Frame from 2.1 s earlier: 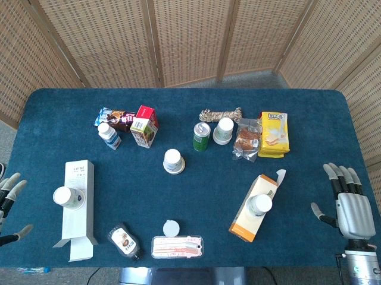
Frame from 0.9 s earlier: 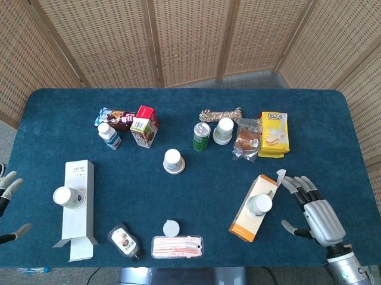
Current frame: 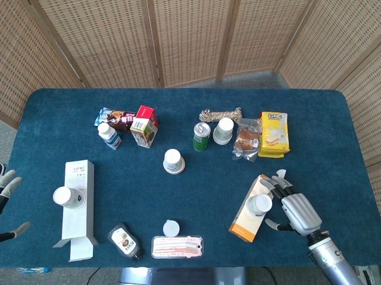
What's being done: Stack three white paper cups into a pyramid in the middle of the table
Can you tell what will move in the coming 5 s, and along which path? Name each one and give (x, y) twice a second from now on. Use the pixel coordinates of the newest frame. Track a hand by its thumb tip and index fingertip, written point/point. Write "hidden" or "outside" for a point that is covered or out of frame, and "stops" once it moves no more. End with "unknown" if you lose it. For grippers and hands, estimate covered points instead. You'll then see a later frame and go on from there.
white paper cup: (259, 205) (258, 203) (251, 204) (231, 204) (207, 203) (198, 199) (200, 194) (193, 196) (196, 193) (196, 197) (196, 197)
right robot hand: (266, 220)/(261, 180) (263, 213)/(257, 189) (257, 213)/(250, 191) (236, 212)/(228, 190) (211, 211)/(201, 190) (200, 206)/(190, 187) (202, 201)/(193, 181) (195, 203)/(187, 183) (199, 201)/(190, 180) (200, 202)/(190, 170) (214, 192)/(206, 159)

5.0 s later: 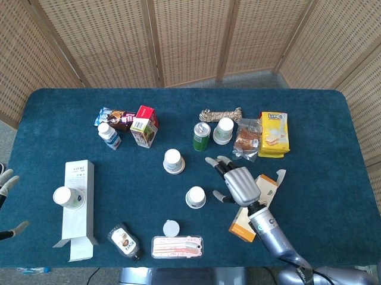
white paper cup: (69, 198) (69, 198) (69, 198) (69, 198) (69, 198) (69, 198) (69, 198) (70, 197) (77, 192) (97, 188) (124, 192)
left robot hand: (28, 222)/(18, 177) (27, 222)/(18, 177) (28, 221)/(19, 176) (36, 218)/(29, 173) (55, 214)/(55, 170) (64, 213)/(67, 171) (68, 213)/(73, 174) (71, 206)/(75, 180) (76, 201)/(80, 179) (96, 197)/(102, 176) (126, 201)/(135, 181)
right robot hand: (214, 192)/(206, 159) (254, 181)/(254, 145) (288, 188)/(293, 151) (293, 198)/(298, 160) (295, 198)/(303, 159) (297, 197)/(306, 157) (298, 196)/(308, 157) (298, 195)/(308, 157) stops

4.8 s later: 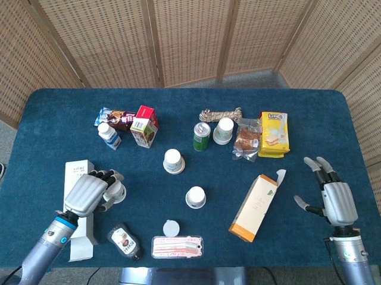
white paper cup: (114, 191) (140, 195) (157, 194) (167, 195) (173, 191) stops
left robot hand: (115, 199)/(123, 179) (143, 204)/(153, 185) (160, 202)/(170, 184) (170, 202)/(179, 185) (177, 200)/(186, 182) (176, 204)/(188, 179) (158, 201)/(171, 172) (154, 193)/(167, 163) (154, 183)/(166, 151) (158, 179)/(172, 147) (162, 175)/(175, 143)

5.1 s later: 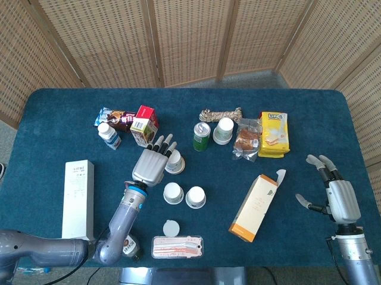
left robot hand: (163, 175)/(176, 142) (166, 173)/(177, 147) (168, 172)/(178, 147) (168, 173)/(179, 150) (167, 174)/(178, 148) (166, 173)/(177, 144) stops

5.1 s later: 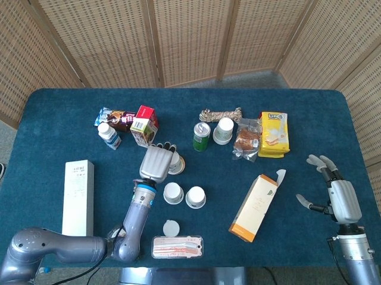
white paper cup: (173, 162) (171, 160) (168, 159) (175, 170) (185, 180) (185, 186) (185, 188) (186, 188) stops
left robot hand: (166, 171)/(175, 146) (164, 169)/(173, 145) (160, 166)/(168, 144) (167, 176)/(176, 154) (176, 186)/(187, 165) (177, 192)/(188, 171) (177, 194)/(189, 173) (178, 194)/(190, 173) (179, 195)/(191, 172) (180, 197)/(193, 172) (175, 194)/(192, 163)

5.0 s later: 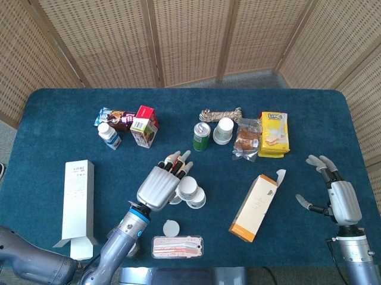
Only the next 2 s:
left robot hand: (175, 194)/(192, 163) (144, 181)/(161, 150) (90, 181)/(103, 145) (47, 194)/(48, 156) (32, 206)/(23, 168)

